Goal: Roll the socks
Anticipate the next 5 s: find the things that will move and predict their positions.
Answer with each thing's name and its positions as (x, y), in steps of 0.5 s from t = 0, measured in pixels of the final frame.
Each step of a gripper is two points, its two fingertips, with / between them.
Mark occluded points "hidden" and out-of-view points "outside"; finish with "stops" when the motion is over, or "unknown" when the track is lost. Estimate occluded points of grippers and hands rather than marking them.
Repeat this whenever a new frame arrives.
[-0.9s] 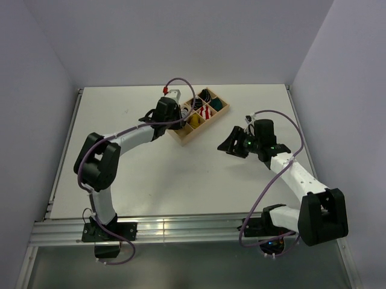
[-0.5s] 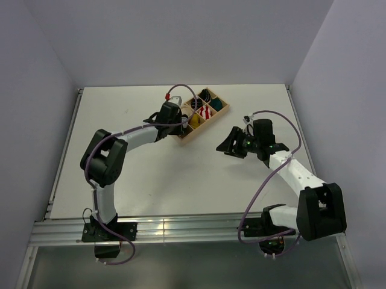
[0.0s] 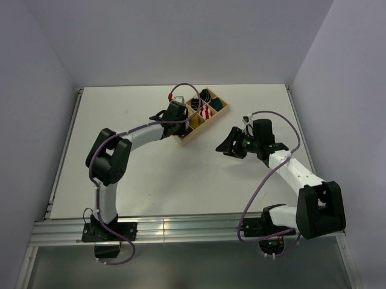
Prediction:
black and white striped sock roll: (185, 128) (185, 130) (184, 131) (183, 132) (179, 135) (178, 137) stops
wooden compartment box of socks: (195, 116) (195, 116) (195, 116) (195, 117) (193, 120) stops
robot's left gripper: (183, 131)/(185, 131) (183, 134)/(185, 134) (184, 134)/(186, 134) (182, 136)/(184, 136) (175, 137)/(183, 137) (173, 137)/(181, 137) (176, 140)/(177, 140) (173, 139)/(182, 140) (171, 133)/(179, 133) (177, 129)/(177, 129) (177, 134)/(178, 134)

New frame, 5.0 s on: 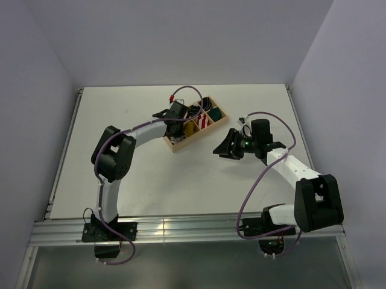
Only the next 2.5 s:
robot's left gripper: (176, 134)/(178, 134) (161, 111)/(178, 110) (108, 117)/(133, 110) (68, 148)/(92, 136) (73, 163)/(94, 150) (75, 164)/(96, 150)
robot's right gripper: (214, 151)/(219, 154) (221, 139)/(228, 142) (254, 118)/(272, 125) (278, 136)/(299, 143) (271, 138)/(293, 144) (271, 138)/(293, 144)

